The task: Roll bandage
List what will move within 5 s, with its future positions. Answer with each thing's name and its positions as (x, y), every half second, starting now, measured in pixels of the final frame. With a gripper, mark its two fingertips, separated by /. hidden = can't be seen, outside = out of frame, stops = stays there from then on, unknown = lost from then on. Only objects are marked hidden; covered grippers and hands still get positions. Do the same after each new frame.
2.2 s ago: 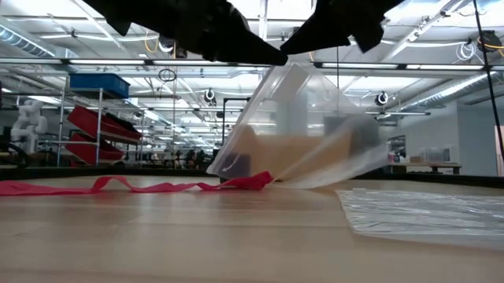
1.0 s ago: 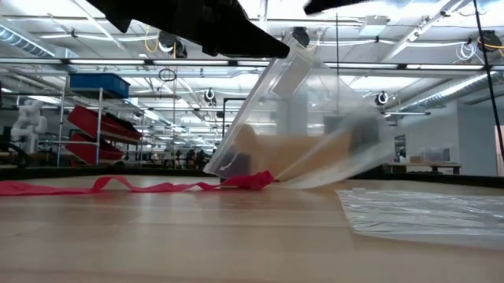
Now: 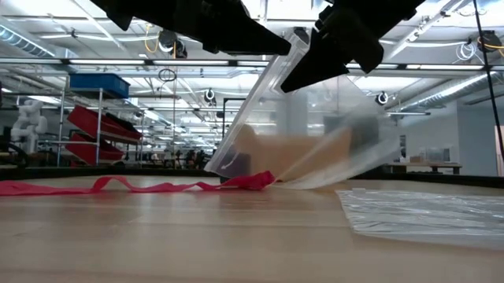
clear zipper bag with label: (306, 124) (319, 112) (296, 131) (298, 127) (294, 123) (291, 118) (296, 113) (307, 108) (319, 104) (343, 94) (356, 112)
robot's left gripper: (288, 49)/(288, 49) (288, 52)/(288, 51) (282, 64)/(282, 64) (284, 54)/(284, 54) (283, 49)/(284, 48) (277, 38)/(279, 36) (289, 22)/(291, 19) (296, 1)/outside (295, 9)/(296, 6) (291, 19)/(293, 17) (284, 7)/(287, 12)
robot's right gripper: (284, 87)/(284, 87) (296, 50)/(296, 50) (299, 45)/(299, 45) (303, 27)/(304, 27) (319, 66)/(324, 65) (289, 84)/(299, 83) (259, 100)/(285, 99) (271, 96)/(278, 93) (289, 93)/(289, 93) (331, 103)/(331, 103) (380, 94)/(380, 94)

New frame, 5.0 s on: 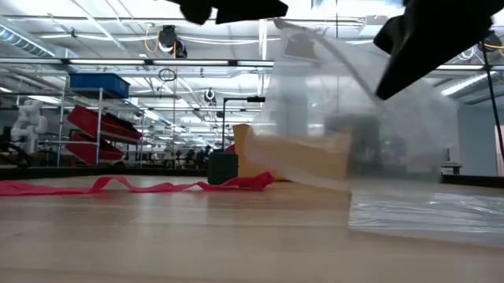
clear zipper bag with label: (356, 112) (367, 103) (358, 100) (350, 100) (345, 105) (340, 112) (340, 115) (336, 117) (327, 120) (301, 122) (293, 122)
robot's left gripper: (284, 7)/(287, 12) (277, 12)/(277, 21) outside/(285, 4) (285, 12)/(285, 12) (282, 34)/(282, 34) (282, 39)/(282, 39) (282, 47)/(282, 47) (280, 50)/(280, 50) (280, 51)/(280, 51) (282, 43)/(282, 43) (281, 31)/(281, 31)
robot's right gripper: (380, 94)/(380, 94) (409, 64)/(409, 64) (406, 57)/(406, 57) (396, 56)/(396, 56) (400, 68)/(391, 71) (359, 14)/(355, 17) outside (262, 26)/(262, 27) (267, 32)/(267, 32) (285, 50)/(285, 50) (325, 72)/(325, 72)

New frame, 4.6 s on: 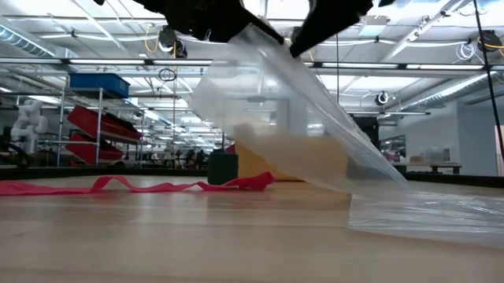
clear zipper bag with label: (295, 122) (293, 122) (291, 122) (297, 121) (304, 119) (305, 119) (306, 122) (306, 122) (305, 123) (295, 125) (293, 126)
robot's left gripper: (283, 40)/(283, 40) (278, 32)/(278, 32) (271, 40)/(271, 40) (269, 44)/(269, 44) (267, 43)/(267, 43) (271, 42)/(271, 42) (271, 50)/(271, 50) (272, 50)/(272, 50) (271, 51)/(271, 51) (272, 49)/(272, 49) (273, 47)/(273, 47)
robot's right gripper: (293, 57)/(293, 57) (335, 74)/(335, 74) (367, 73)/(367, 73) (408, 114)/(407, 114) (388, 51)/(380, 51) (303, 10)/(306, 11) (270, 15)/(274, 17) (268, 20)/(271, 22) (268, 25)/(271, 26) (272, 33)/(275, 33) (272, 33)/(274, 34)

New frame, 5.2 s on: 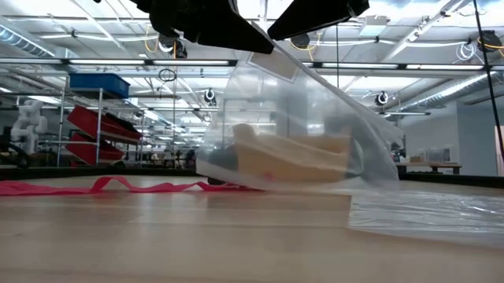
clear zipper bag with label: (295, 126) (297, 124) (300, 123) (300, 126) (299, 127) (298, 130) (297, 130) (292, 131) (292, 134) (311, 144) (339, 168)
robot's left gripper: (273, 48)/(273, 48) (273, 48)/(273, 48) (272, 50)/(272, 50) (272, 56)/(272, 56) (273, 58)/(273, 58) (272, 76)/(272, 76) (276, 71)/(276, 71) (269, 81)/(269, 81) (263, 97)/(263, 97) (277, 112)/(277, 112) (305, 157)/(305, 157)
robot's right gripper: (273, 35)/(275, 36) (279, 42)/(282, 42) (315, 3)/(316, 6) (366, 43)/(365, 47) (353, 73)/(355, 70) (327, 63)/(330, 58) (353, 75)/(353, 75) (335, 92)/(335, 92) (350, 107)/(350, 107) (331, 74)/(331, 74) (319, 108)/(319, 108)

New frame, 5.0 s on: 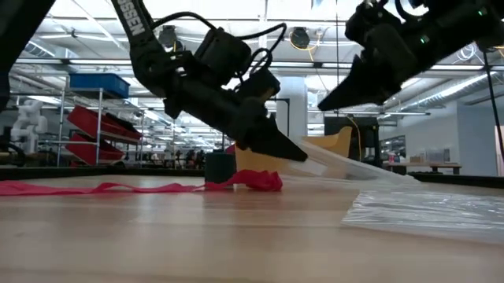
clear zipper bag with label: (339, 168) (340, 171) (346, 181) (352, 181) (356, 182) stops
robot's left gripper: (305, 157)/(305, 157) (306, 162)/(306, 162) (309, 190)/(309, 190) (314, 204)/(314, 204) stops
robot's right gripper: (319, 108)/(319, 108) (311, 137)/(312, 138) (314, 144)/(314, 144) (312, 168)/(312, 168) (311, 159)/(311, 159) (313, 161)/(313, 161) (313, 170)/(313, 170) (315, 171)/(315, 171) (312, 162)/(312, 162) (312, 162)/(312, 162) (315, 165)/(315, 166)

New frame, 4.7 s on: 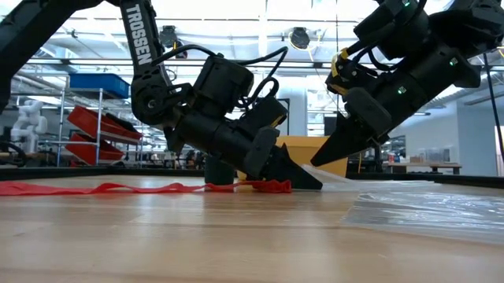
clear zipper bag with label: (357, 182) (357, 182) (359, 182) (361, 182) (361, 182) (367, 182) (372, 161) (364, 176) (362, 181) stops
robot's right gripper: (313, 164)/(313, 164) (316, 166)/(316, 166) (320, 170)/(320, 170) (374, 207)/(374, 206) (365, 192)/(366, 190) (379, 203)/(379, 203) (349, 159)/(349, 159) (336, 129)/(336, 129) (353, 156)/(353, 156) (368, 170)/(365, 166) (416, 168)/(412, 163)

